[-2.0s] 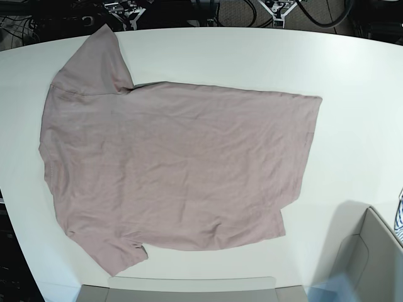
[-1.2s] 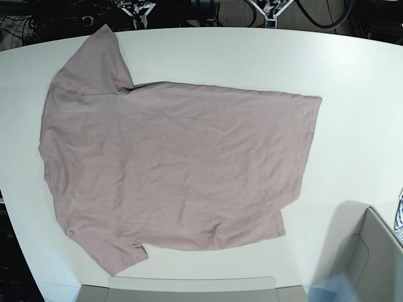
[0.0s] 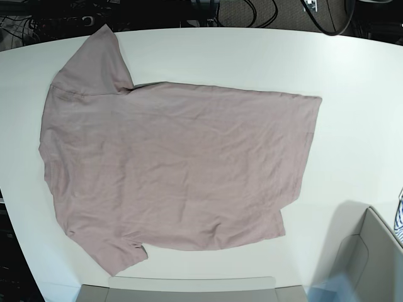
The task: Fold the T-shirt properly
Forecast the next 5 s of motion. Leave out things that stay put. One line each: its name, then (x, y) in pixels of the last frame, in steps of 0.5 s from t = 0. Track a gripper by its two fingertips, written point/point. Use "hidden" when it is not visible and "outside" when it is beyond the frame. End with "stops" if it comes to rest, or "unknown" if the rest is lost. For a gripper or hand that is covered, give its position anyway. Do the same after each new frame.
dusty pink T-shirt: (167, 160) (167, 160) (167, 160) (167, 160) (167, 160) (167, 160) (167, 160) (167, 160) (167, 160) (174, 152) (190, 133)
robot's left gripper: outside (330, 18)/(330, 18) (317, 48)/(317, 48) (298, 63)/(298, 63) (297, 69)/(297, 69) (298, 79)/(297, 79) (315, 107)/(306, 110) (324, 101)/(317, 106) (312, 101)/(304, 105) (309, 101)/(309, 102) (336, 68)/(335, 69)
robot's right gripper: outside (102, 5)/(102, 5) (76, 63)/(75, 63) (57, 82)/(48, 78) (71, 61)/(64, 56) (93, 66)/(88, 62) (96, 63)/(92, 59) (97, 64)/(92, 59) (96, 64)/(91, 59) (89, 64)/(89, 63) (89, 44)/(89, 44)

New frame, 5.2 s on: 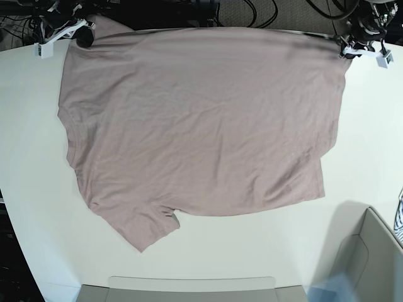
dusty pink T-shirt: (196, 125) (192, 138) (192, 147) (192, 152) (192, 154) (192, 156) (192, 157) (191, 157) (189, 150) (186, 142) (186, 142)
robot's left gripper: (342, 57)/(342, 58) (342, 90)/(341, 90) (347, 111)/(346, 111) (336, 129)/(335, 130) (334, 140)/(333, 140) (326, 146)/(320, 149) (320, 134)/(319, 134) (307, 124)/(306, 124) (316, 86)/(315, 86) (314, 85)/(314, 85) (309, 130)/(309, 130)
robot's right gripper: (87, 45)/(87, 45) (76, 73)/(76, 73) (88, 106)/(88, 106) (92, 128)/(92, 128) (89, 147)/(89, 147) (95, 150)/(82, 150) (97, 137)/(81, 138) (91, 121)/(90, 121) (91, 97)/(90, 97) (88, 93)/(88, 93) (88, 94)/(88, 94)

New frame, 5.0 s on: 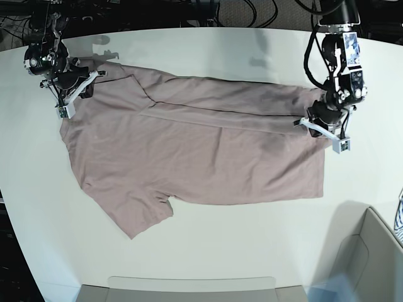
dusty pink T-shirt: (186, 142) (194, 136) (200, 129) (201, 118) (205, 112) (205, 109) (203, 109) (201, 106) (200, 105) (202, 105) (204, 104)
robot's left gripper: (309, 130)/(309, 130) (305, 91)/(305, 91) (310, 69)/(310, 69) (320, 57)/(319, 57) (316, 57)/(315, 57) (340, 90)/(339, 90) (326, 89)/(326, 89) (327, 95)/(327, 95) (327, 94)/(326, 94) (328, 102)/(327, 102) (341, 144)/(334, 146)
robot's right gripper: (88, 94)/(88, 94) (81, 96)/(81, 96) (97, 90)/(96, 90) (79, 82)/(78, 82) (66, 98)/(66, 98) (87, 152)/(87, 152) (92, 142)/(92, 142) (88, 133)/(79, 135) (102, 174)/(86, 177) (122, 177)/(107, 181) (124, 176)/(109, 180)

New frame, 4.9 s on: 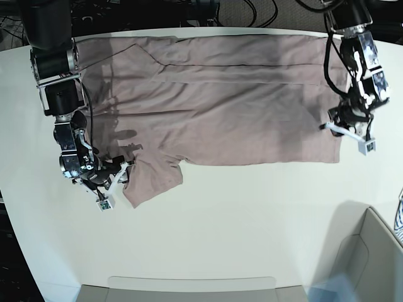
dusty pink T-shirt: (203, 104) (204, 104) (205, 104) (205, 104) (204, 102) (204, 101) (203, 90) (204, 84) (203, 81) (201, 78) (201, 78)
robot's left gripper: (334, 123)/(329, 125) (336, 149)/(329, 149) (331, 144)/(324, 144) (328, 147)/(327, 147) (341, 152)/(340, 152) (351, 135)/(350, 135) (347, 121)/(346, 121) (344, 105)/(343, 105) (342, 90)/(341, 90) (346, 77)/(346, 77) (349, 73)/(343, 72)
robot's right gripper: (124, 177)/(109, 181) (124, 175)/(109, 178) (125, 175)/(110, 179) (119, 181)/(119, 181) (120, 185)/(119, 186) (109, 176)/(108, 176) (97, 154)/(96, 154) (94, 129)/(93, 130) (98, 99)/(97, 100) (95, 85)/(95, 85) (98, 78)/(85, 82)

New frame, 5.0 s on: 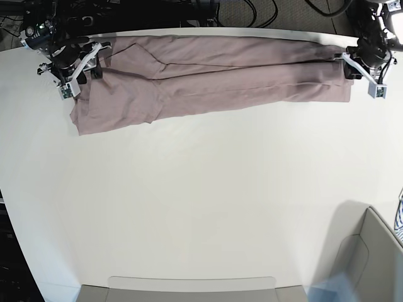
dusty pink T-shirt: (201, 78) (201, 78) (201, 78) (204, 79) (210, 83) (217, 86) (220, 85) (202, 84) (196, 84) stops
robot's left gripper: (349, 73)/(343, 72) (350, 83)/(341, 81) (351, 77)/(342, 75) (323, 69)/(315, 68) (331, 84)/(329, 84) (362, 87)/(360, 88) (356, 97)/(354, 97) (271, 91)/(268, 91) (236, 94)/(233, 93) (230, 96)/(225, 94) (230, 90)/(226, 89)
robot's right gripper: (98, 78)/(85, 82) (111, 73)/(97, 78) (111, 75)/(96, 79) (111, 75)/(96, 79) (111, 81)/(97, 85) (116, 87)/(102, 91) (117, 88)/(103, 91) (117, 87)/(103, 91) (118, 86)/(103, 90) (118, 91)/(103, 95) (85, 91)/(76, 92)

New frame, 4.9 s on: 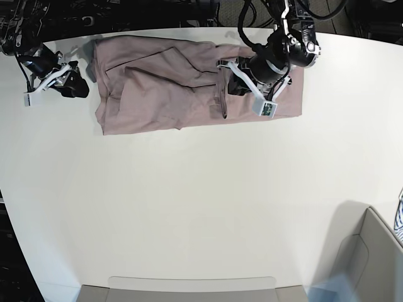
dusty pink T-shirt: (195, 84) (195, 84) (197, 84) (194, 89) (189, 98) (185, 105) (190, 103) (194, 103) (196, 103) (197, 108) (239, 145)
robot's left gripper: (230, 89)/(227, 88) (230, 90)/(226, 89) (230, 84)/(226, 83) (219, 76)/(216, 74) (275, 71)/(272, 70) (282, 68)/(279, 68) (282, 69)/(279, 68) (281, 69)/(279, 68) (233, 88)/(233, 88) (195, 62)/(195, 61) (251, 122)/(250, 122)
robot's right gripper: (84, 96)/(75, 96) (112, 90)/(103, 91) (139, 93)/(130, 95) (121, 108)/(119, 109) (101, 135)/(98, 135) (181, 129)/(179, 130) (219, 107)/(206, 123) (256, 101)/(243, 119) (151, 144)/(151, 144) (140, 135)/(140, 135) (162, 90)/(162, 91)

